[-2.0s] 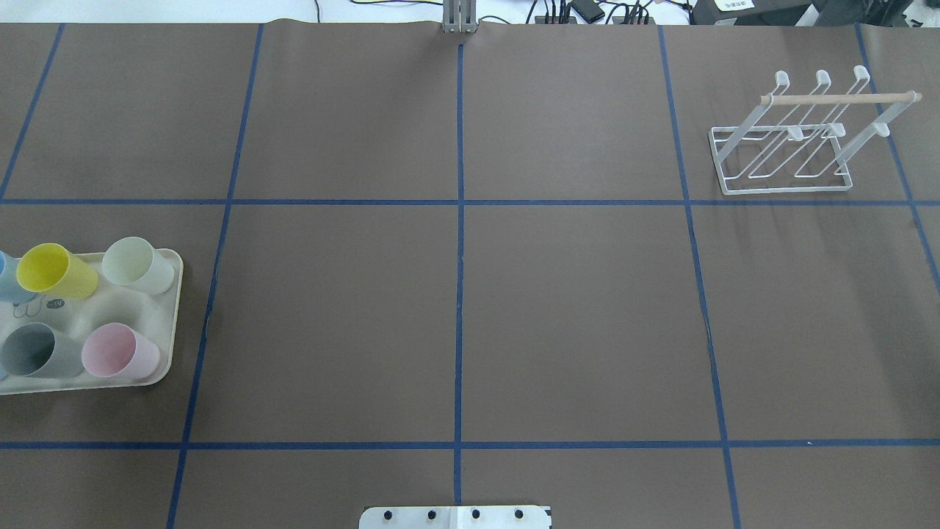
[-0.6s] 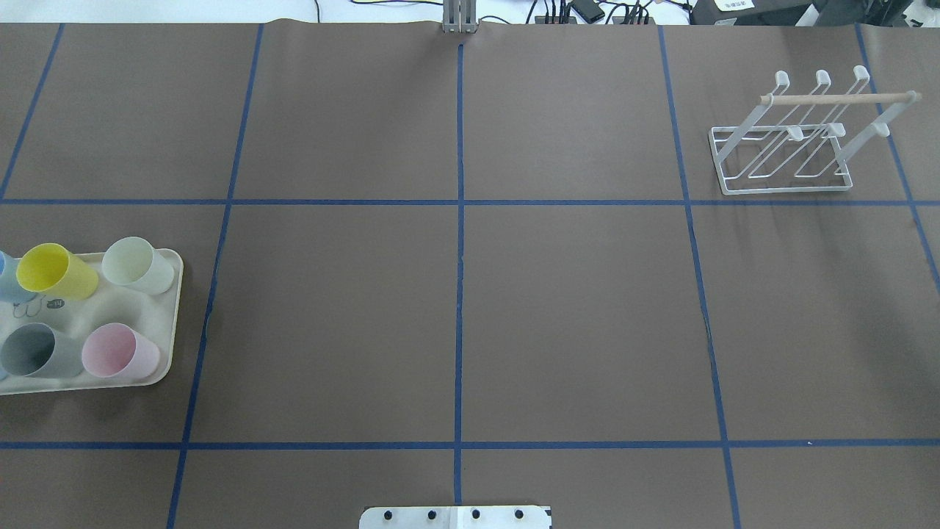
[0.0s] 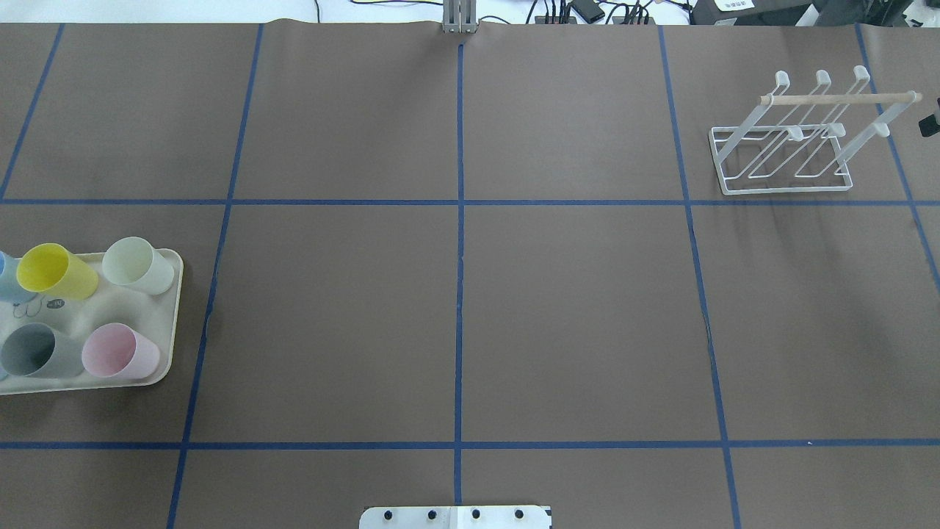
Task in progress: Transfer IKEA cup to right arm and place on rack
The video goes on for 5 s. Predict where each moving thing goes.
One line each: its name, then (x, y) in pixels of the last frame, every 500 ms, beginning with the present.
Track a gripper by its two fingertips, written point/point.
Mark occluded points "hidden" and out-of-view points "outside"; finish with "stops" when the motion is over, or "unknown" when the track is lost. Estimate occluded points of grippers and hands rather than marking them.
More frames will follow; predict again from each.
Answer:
light blue cup: (7, 278) (7, 278) (7, 278) (7, 278) (7, 278) hidden hidden hidden (154, 49) (246, 46) (336, 31)
robot's left gripper: outside outside outside outside outside outside outside outside (111, 66)/(112, 65) (241, 76)/(242, 74) (339, 67)/(339, 65)
robot's right gripper: (920, 132)/outside (915, 123)/outside (907, 125)/outside (903, 124)/outside (900, 125)/outside (892, 111)/outside (852, 70)/(908, 73) (760, 57)/(821, 61) (668, 54)/(725, 68) (574, 46)/(624, 76) (500, 29)/(540, 77)

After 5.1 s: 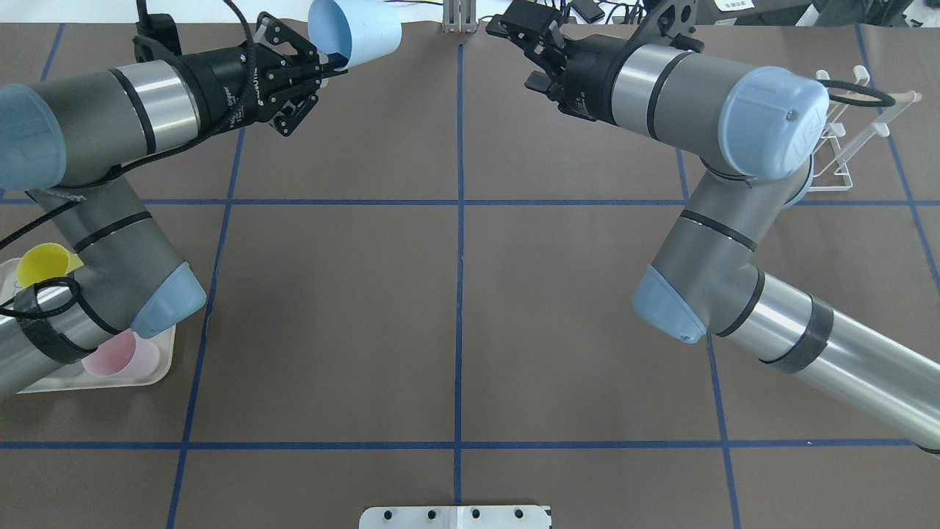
light blue cup: (355, 28) (352, 21) (385, 46) (417, 71) (442, 86) (452, 94) (456, 97) (464, 83) (472, 68) (531, 38) (624, 0)
robot's left gripper: (342, 62)/(342, 60) (347, 57)/(346, 55) (387, 85)/(387, 83) (417, 107)/(416, 106) (440, 124)/(440, 122) (455, 130)/(454, 128) (460, 131)/(459, 129) (463, 133)/(461, 128) (467, 153)/(447, 108) (455, 166)/(425, 96) (391, 165)/(365, 94)
robot's right gripper: (493, 28)/(529, 78) (480, 12)/(499, 75) (466, 28)/(477, 92) (463, 33)/(474, 96) (460, 38)/(473, 100) (458, 44)/(470, 105) (455, 48)/(469, 109) (454, 49)/(466, 105) (459, 41)/(469, 87) outside/(523, 23) outside

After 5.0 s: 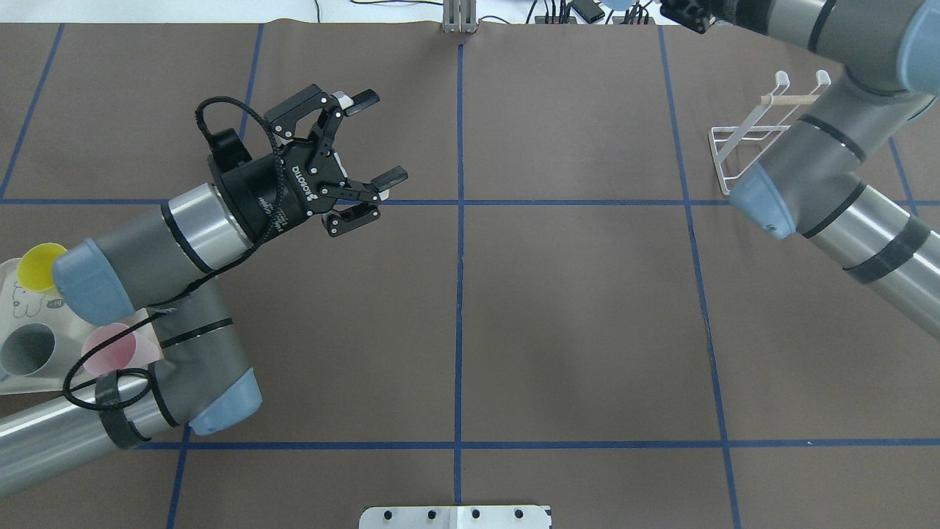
light blue cup: (624, 0) hidden (919, 4) hidden hidden hidden hidden hidden (930, 93) (918, 99) (914, 106)
robot's left gripper: (399, 166)/(372, 95) (286, 138)/(269, 68) (216, 109)/(207, 42) (126, 106)/(126, 53) (54, 89)/(74, 56) outside/(24, 71) outside/(8, 73) stops
robot's right gripper: outside outside outside outside outside outside outside outside (902, 76)/outside (891, 84)/outside (879, 97)/(929, 92)

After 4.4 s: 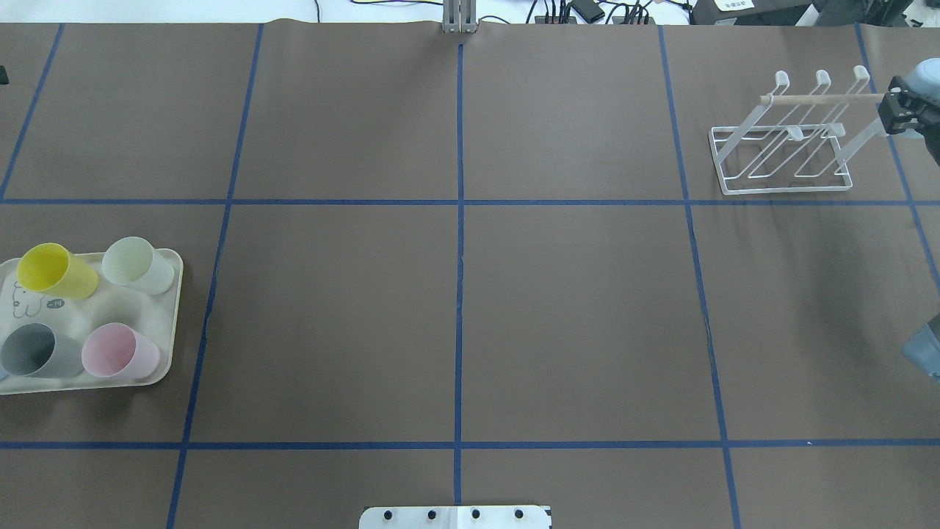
light blue cup: (919, 97) (915, 104) (910, 111) (903, 119) (867, 142) stops
yellow cup: (57, 272) (57, 272) (57, 272) (57, 272) (57, 272) (57, 272) (57, 272) (57, 272) (57, 272) (50, 266) (34, 248)
robot's left gripper: outside/(6, 77) outside/(6, 78) outside/(5, 78) outside/(5, 78) outside/(7, 76) outside/(10, 103) outside outside/(26, 233) (9, 247)/(48, 269) (35, 269)/(47, 276) (13, 243)/(14, 243)
robot's right gripper: (894, 81)/outside (882, 94)/(933, 89) (874, 104)/(923, 100) (877, 104)/(926, 100) (865, 106)/(931, 100) (885, 86)/outside (888, 67)/outside (845, 28)/(876, 62) outside/(836, 40) outside/(823, 32) outside/(813, 29)

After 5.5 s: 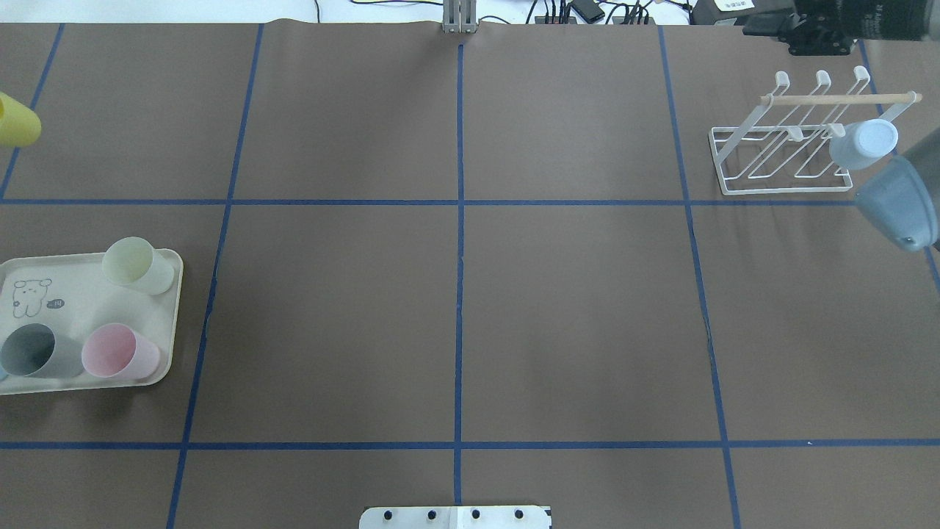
yellow cup: (3, 118) (72, 15) (202, 2) (275, 5) (321, 25) (366, 56) (411, 86) (430, 96) (441, 102) (444, 104) (448, 99)
robot's left gripper: outside (43, 15)/(44, 15) (186, 13)/(187, 11) (272, 26)/(272, 24) (328, 66)/(328, 64) (392, 105)/(391, 103) (422, 124)/(421, 121) (435, 126)/(434, 124) (451, 135)/(450, 133) (453, 136)/(452, 134) (459, 156)/(437, 112)
robot's right gripper: outside/(740, 24) outside/(641, 41) (522, 3)/(547, 67) (493, 19)/(514, 85) (465, 19)/(484, 90) (454, 25)/(473, 97) (449, 34)/(469, 104) (444, 43)/(464, 112) (443, 45)/(463, 113) (442, 49)/(460, 109) (447, 47)/(461, 95)

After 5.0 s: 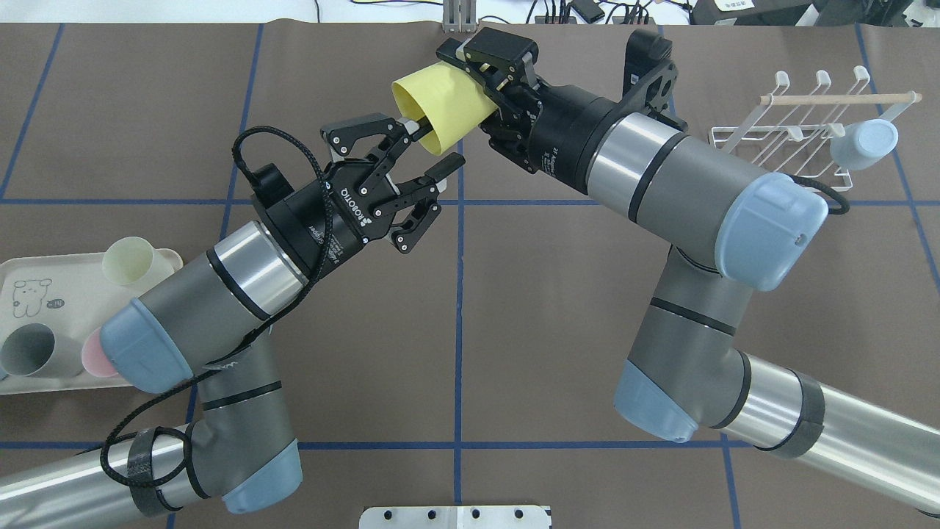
yellow cup: (445, 104) (483, 50) hidden hidden (820, 3) (839, 14) (861, 27) (883, 40) (880, 54) (878, 61) (878, 65)
robot's left gripper: (458, 153)/(440, 115) (447, 167)/(408, 89) (385, 150)/(357, 72) (299, 123)/(296, 57) (221, 110)/(235, 59) (167, 142)/(190, 110) (152, 158)/(177, 130) stops
robot's right gripper: (445, 49)/(460, 97) outside/(502, 40) outside outside outside outside outside (858, 19)/(904, 12) (853, 36)/(898, 28) (854, 44)/(898, 37) (853, 47)/(899, 40)

